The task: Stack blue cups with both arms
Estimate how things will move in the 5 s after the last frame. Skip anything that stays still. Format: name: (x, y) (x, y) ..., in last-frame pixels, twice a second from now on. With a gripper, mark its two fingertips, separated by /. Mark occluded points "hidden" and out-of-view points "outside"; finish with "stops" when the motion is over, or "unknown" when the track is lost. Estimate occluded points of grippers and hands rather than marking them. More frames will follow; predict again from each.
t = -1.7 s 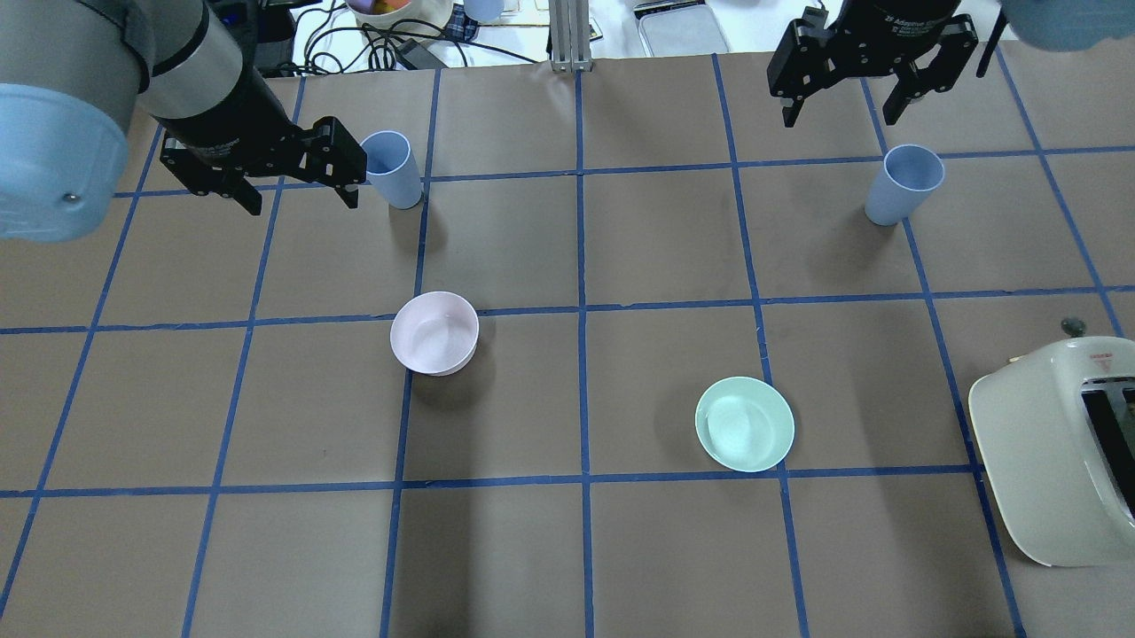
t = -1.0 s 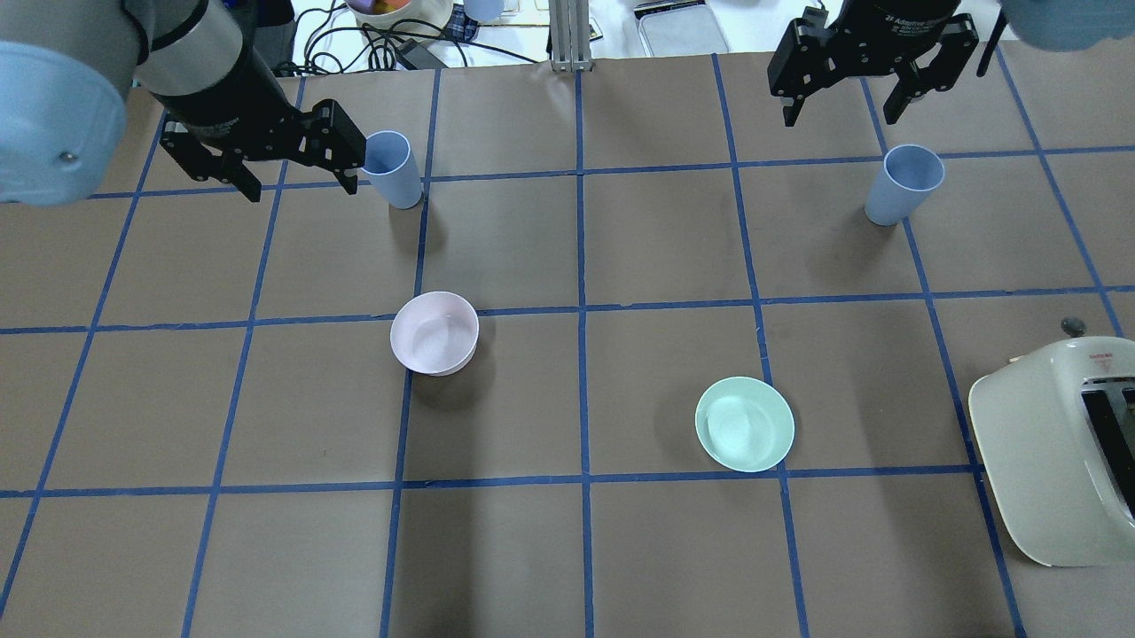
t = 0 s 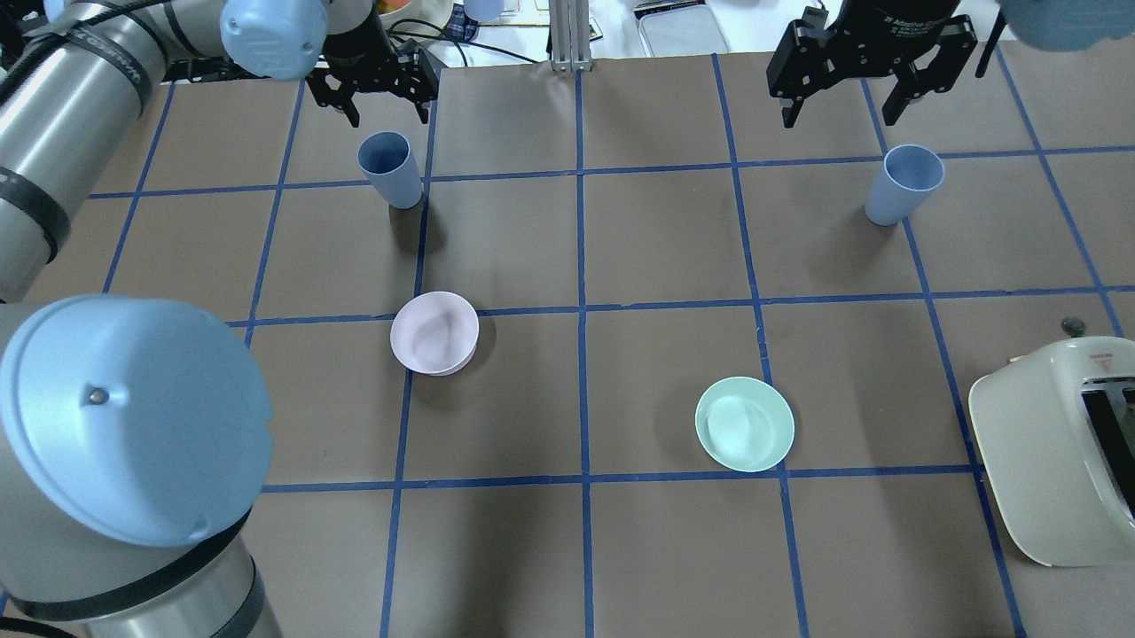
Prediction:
blue cup: (392, 170) (392, 170) (392, 172) (427, 163) (483, 215) (554, 326) (571, 380) (572, 393) (580, 402) stops
robot's left gripper: (358, 121)/(421, 116) (385, 151)/(439, 151) (400, 157)/(417, 158) (419, 139)/(422, 139) (544, 194)/(547, 194) (583, 303)/(586, 303) (601, 361)/(604, 361) (597, 376)/(603, 375) (582, 357)/(618, 349) (475, 258)/(557, 232) (315, 189)/(404, 173)
robot's right gripper: (790, 121)/(882, 119) (790, 122)/(881, 120) (789, 122)/(881, 120) (789, 122)/(881, 120) (789, 122)/(881, 120) (790, 122)/(882, 120) (791, 122)/(882, 120) (791, 122)/(882, 120) (791, 122)/(882, 120) (791, 123)/(883, 122) (836, 116)/(918, 115)

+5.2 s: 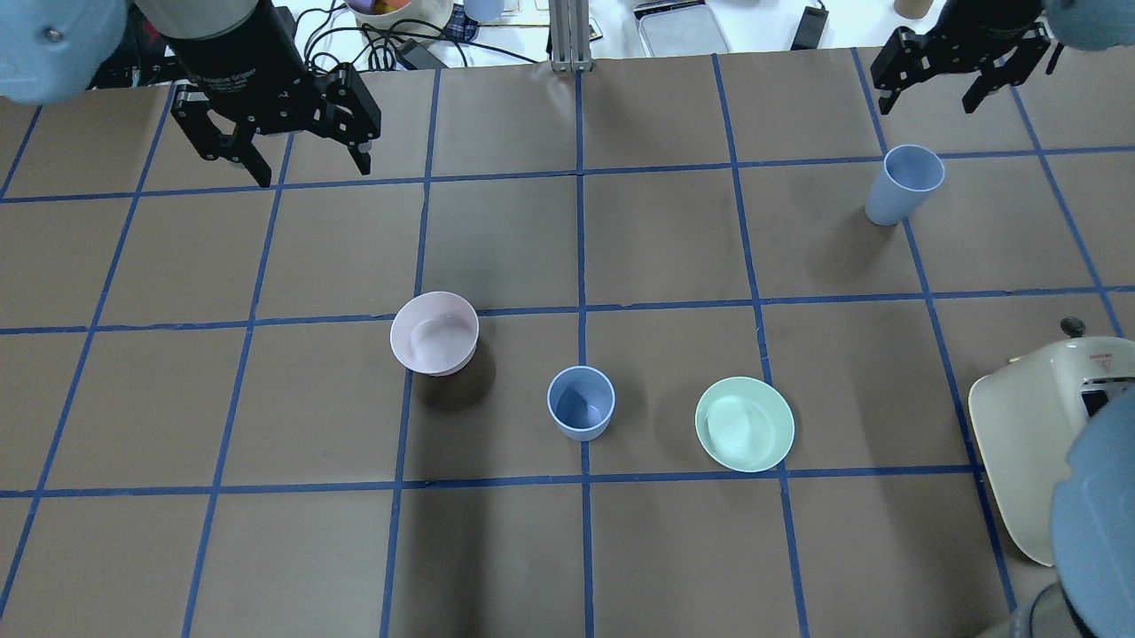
blue cup: (903, 184) (903, 184) (903, 184) (903, 184) (903, 184) (903, 184) (906, 169) (828, 196) (741, 233) (657, 292) (582, 347)
robot's left gripper: (275, 182)/(365, 169) (254, 197)/(344, 188) (246, 200)/(337, 190) stops
robot's right gripper: (883, 107)/(962, 105) (927, 65)/(1001, 60) (924, 85)/(993, 82) (919, 128)/(986, 128) (911, 154)/(971, 154) (916, 170)/(949, 170) (934, 163)/(938, 162) (897, 147)/(901, 147) (772, 234)/(776, 235) (683, 300)/(687, 301) (618, 347)/(623, 347)

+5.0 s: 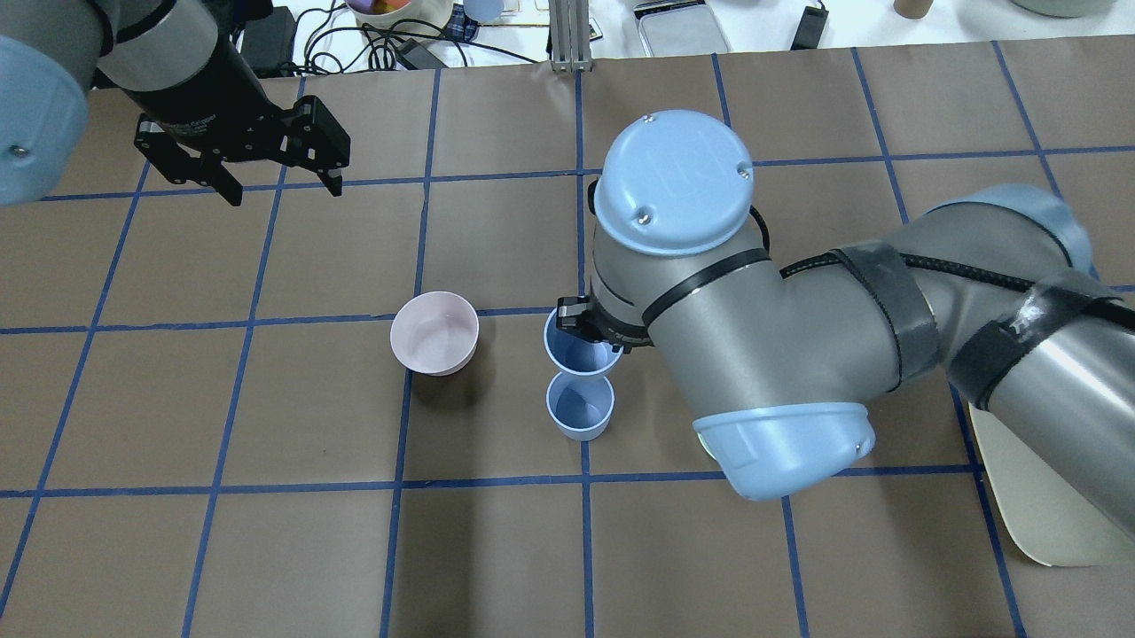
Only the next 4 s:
blue cup: (582, 346) (581, 360) (580, 374) (580, 384) stops
robot's right gripper: (621, 343)/(625, 343) (615, 367)/(619, 367) (618, 375)/(622, 375) (615, 378)/(619, 378) (591, 366)/(635, 369) (615, 291)/(698, 290) (776, 155)/(866, 147) (834, 115)/(928, 106) (821, 117)/(916, 109)

